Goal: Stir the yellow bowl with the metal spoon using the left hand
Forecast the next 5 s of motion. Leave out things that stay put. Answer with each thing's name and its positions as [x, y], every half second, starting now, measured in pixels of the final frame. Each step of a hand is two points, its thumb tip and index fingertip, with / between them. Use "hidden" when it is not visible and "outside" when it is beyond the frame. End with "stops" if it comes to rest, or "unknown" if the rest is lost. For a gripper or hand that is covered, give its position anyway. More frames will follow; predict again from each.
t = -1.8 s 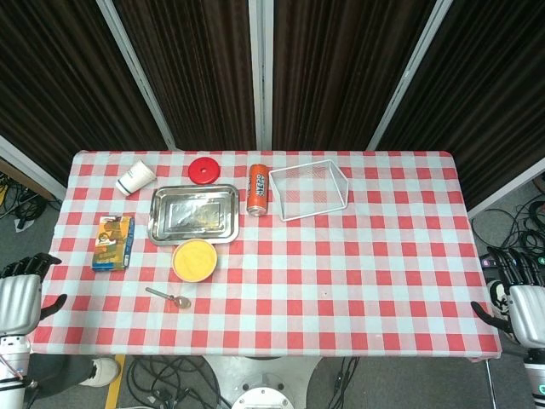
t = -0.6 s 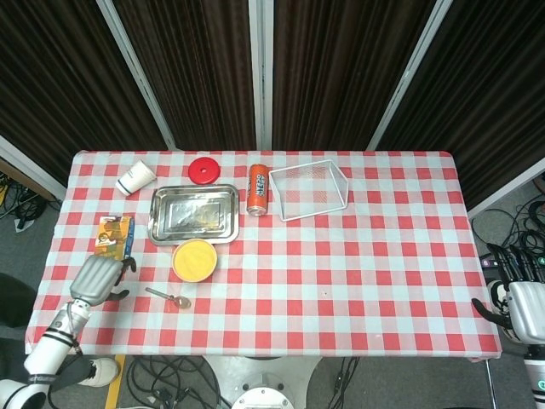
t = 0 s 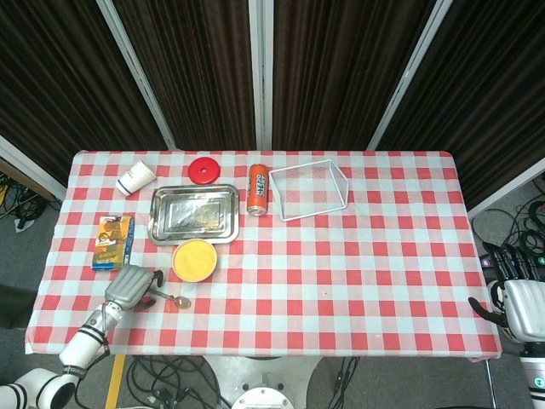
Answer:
metal spoon: [169, 297] [169, 297] [164, 294] [165, 271] [179, 260] [188, 257] [187, 257] [187, 257] [187, 258] [185, 254] [183, 252]
left robot hand: [155, 300]/[160, 285] [156, 298]/[160, 288] [152, 292]/[155, 285] [151, 269]/[153, 263] [163, 258]/[167, 252] [172, 255]/[176, 248] [171, 255]/[174, 247] [171, 255]/[175, 247] [171, 255]/[175, 248] [169, 252]/[173, 244] [171, 250]/[177, 241]
right robot hand: [469, 298]/[484, 243] [471, 299]/[486, 244] [473, 299]/[488, 244] [474, 297]/[489, 242] [479, 296]/[495, 241] [484, 294]/[501, 238] [487, 291]/[506, 235] stops

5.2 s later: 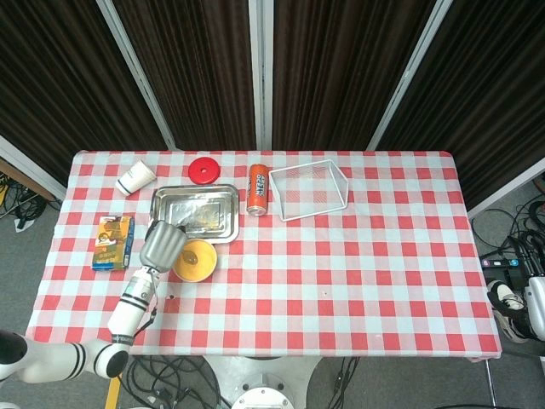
left robot hand: [174, 251]/[181, 241] [171, 246]/[177, 238] [174, 251]/[180, 242] [175, 254]/[182, 245] [163, 247]/[168, 239] [169, 247]/[175, 238] [172, 251]/[178, 242] [164, 247]/[168, 239] [163, 246]/[168, 238] [175, 247]/[185, 238] [176, 246]/[185, 237]

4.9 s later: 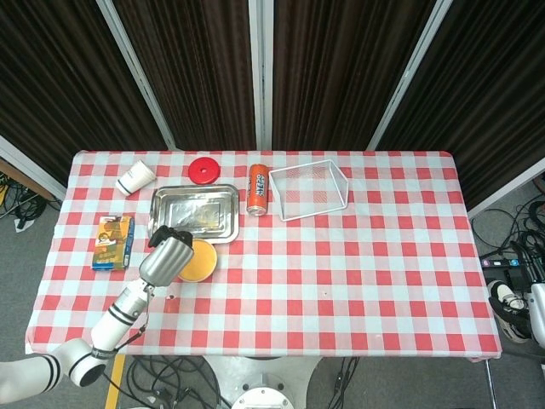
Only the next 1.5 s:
metal spoon: [182, 251] [184, 239] [188, 226] [191, 219]
left robot hand: [178, 249]/[188, 239] [169, 236]/[175, 228] [175, 220]/[179, 210] [179, 210]/[181, 199]

